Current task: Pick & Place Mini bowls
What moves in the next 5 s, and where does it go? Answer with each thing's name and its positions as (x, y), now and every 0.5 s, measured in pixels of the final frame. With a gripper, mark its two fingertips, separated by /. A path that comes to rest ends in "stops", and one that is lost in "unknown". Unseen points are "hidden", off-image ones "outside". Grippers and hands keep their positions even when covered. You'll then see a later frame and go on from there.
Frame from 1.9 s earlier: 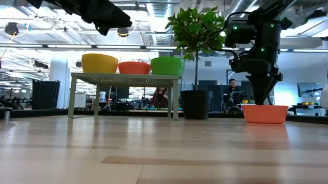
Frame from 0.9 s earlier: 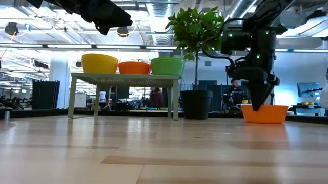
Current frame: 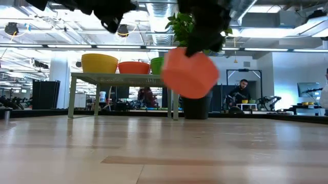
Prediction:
orange mini bowl: (190, 73) (151, 54) (137, 53) (129, 55) (141, 26) (141, 31) (136, 50) (135, 58) (135, 62) (134, 66) (134, 68)
robot's left gripper: (134, 6)/outside (127, 31)/(120, 24) (118, 34)/(114, 31) (112, 38)/(111, 37) (130, 5)/(130, 5) (140, 23)/(140, 23) (139, 46)/(140, 46) (140, 52)/(141, 52) (139, 56)/(139, 56) (141, 52)/(143, 52) (149, 22)/(149, 19)
robot's right gripper: (187, 55)/(187, 55) (141, 21)/(141, 21) (138, 18)/(138, 19) outside/(144, 1) (213, 27)/(212, 29) (211, 40)/(208, 43) (198, 42)/(197, 45) (198, 40)/(196, 43) (199, 37)/(197, 41) (198, 38)/(196, 42) (194, 34)/(193, 38)

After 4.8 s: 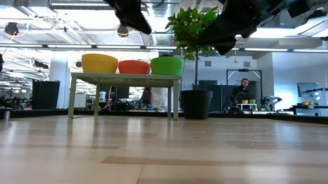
orange mini bowl: hidden hidden hidden hidden hidden hidden hidden (326, 89) (245, 63) (189, 45) (170, 40)
robot's left gripper: (148, 36)/(149, 34) (142, 8)/(140, 3) (118, 16)/(115, 10) (105, 35)/(102, 31) (110, 22)/(107, 16) (113, 17)/(111, 11) (116, 13)/(114, 6) outside outside (161, 9)/(154, 1) outside
robot's right gripper: (198, 39)/(196, 42) (193, 10)/(191, 17) outside outside outside outside outside outside (228, 2)/(228, 2) outside outside

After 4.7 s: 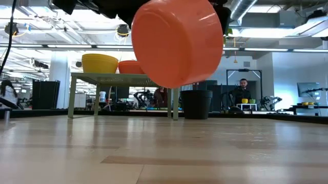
orange mini bowl: (177, 42) (165, 39) (152, 36) (135, 26) (128, 15) (134, 47) (136, 57) (135, 61) (133, 64) stops
robot's left gripper: (161, 7)/(155, 0) outside (148, 5)/(147, 4) outside outside (141, 42)/(141, 42) (143, 54)/(143, 54) (139, 56)/(139, 56) (142, 51)/(143, 50) (120, 2)/outside (94, 27)/(93, 23)
robot's right gripper: outside outside outside (211, 0)/(209, 5) (235, 67)/(235, 68) (224, 79)/(225, 80) (223, 80)/(224, 80) (223, 79)/(224, 80) (222, 79)/(224, 80) (230, 82)/(230, 82) (226, 2)/(225, 6)

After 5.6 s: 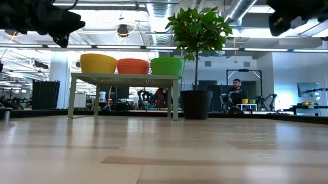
robot's left gripper: (85, 25)/(81, 20) (83, 32)/(79, 27) (85, 32)/(81, 27) (85, 36)/(81, 31) (87, 50)/(84, 44) (86, 36)/(82, 31) (85, 37)/(81, 32) (86, 43)/(83, 38) (87, 49)/(84, 45) (87, 53)/(84, 49) (87, 52)/(84, 49)
robot's right gripper: outside/(266, 1) (281, 11)/(277, 14) (282, 13)/(277, 17) (278, 20)/(274, 24) stops

